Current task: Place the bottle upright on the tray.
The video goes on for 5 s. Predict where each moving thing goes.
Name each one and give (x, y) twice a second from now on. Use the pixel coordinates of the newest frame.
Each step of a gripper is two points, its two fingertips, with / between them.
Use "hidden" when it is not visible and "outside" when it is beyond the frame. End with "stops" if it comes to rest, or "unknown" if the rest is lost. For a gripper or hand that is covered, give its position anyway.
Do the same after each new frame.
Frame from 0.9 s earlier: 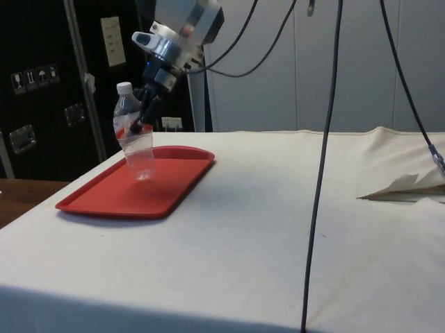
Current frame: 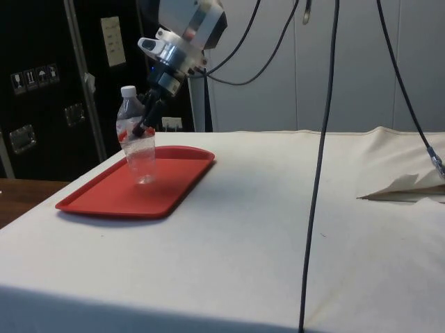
black robot gripper: (131, 128)/(136, 135) (130, 131)/(136, 137) (130, 131)/(136, 137) (130, 131)/(136, 137) (129, 130)/(137, 138) (126, 127)/(141, 138) (126, 126)/(141, 137) (127, 122)/(143, 133) (128, 119)/(147, 130) (131, 115)/(150, 127) (134, 112)/(153, 124)

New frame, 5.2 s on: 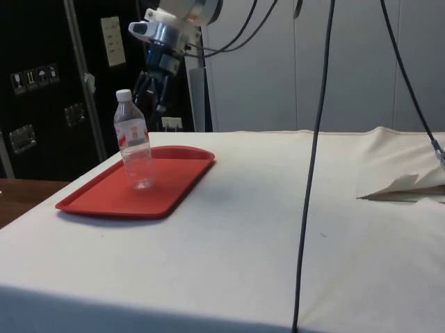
black robot gripper: (136, 110)/(155, 121) (140, 105)/(161, 115) (145, 96)/(165, 103) (146, 83)/(168, 88) (148, 73)/(170, 76) (148, 68)/(171, 71) (149, 63)/(173, 66) (149, 61)/(174, 63) (148, 58)/(173, 60) (147, 54)/(173, 56) (151, 43)/(179, 46)

